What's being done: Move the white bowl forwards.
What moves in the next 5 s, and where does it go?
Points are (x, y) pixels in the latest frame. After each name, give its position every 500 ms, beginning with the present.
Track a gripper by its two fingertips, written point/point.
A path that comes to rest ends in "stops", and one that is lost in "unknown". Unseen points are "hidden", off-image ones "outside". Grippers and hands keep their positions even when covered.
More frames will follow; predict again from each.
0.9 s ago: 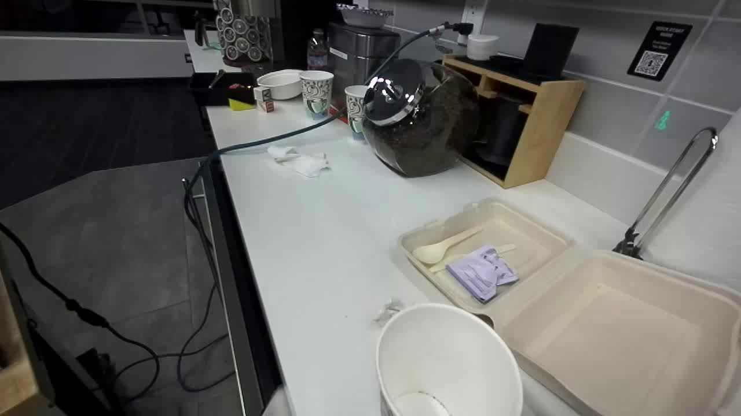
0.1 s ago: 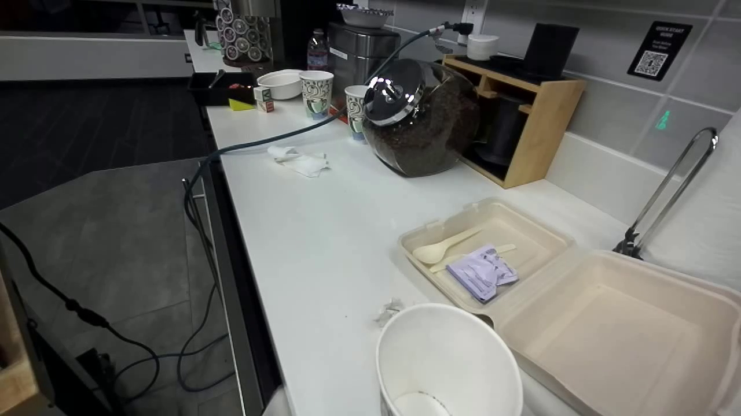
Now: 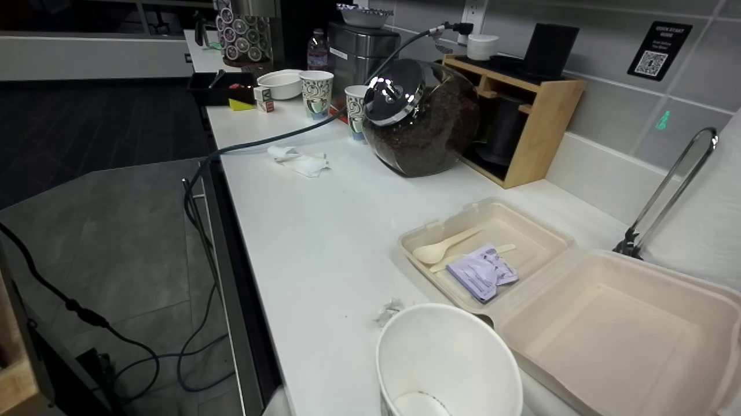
gripper: outside outside outside (211, 45)/(196, 30) (229, 47)/(215, 31) (267, 69)/(253, 56) (289, 83)/(279, 69) (298, 89)/(291, 77) (299, 90)/(296, 86) stops

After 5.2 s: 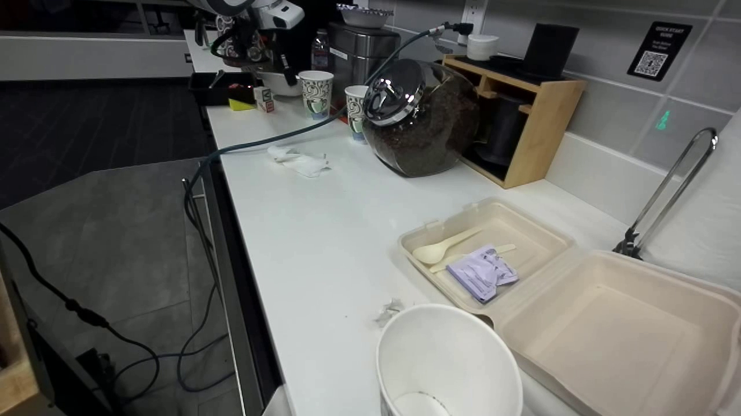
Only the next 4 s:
white bowl: (284, 82) (275, 63) (249, 48) (241, 36) (249, 70) (244, 81) (243, 96) (250, 109) (256, 112)
gripper: (295, 87)/(294, 85) (285, 70)/(284, 68) (255, 54)/(255, 53) (231, 46)/(231, 44) (242, 86)/(243, 84) (223, 98)/(224, 96) (227, 105)/(229, 104) (233, 120)/(237, 117) (236, 112)/(252, 96)

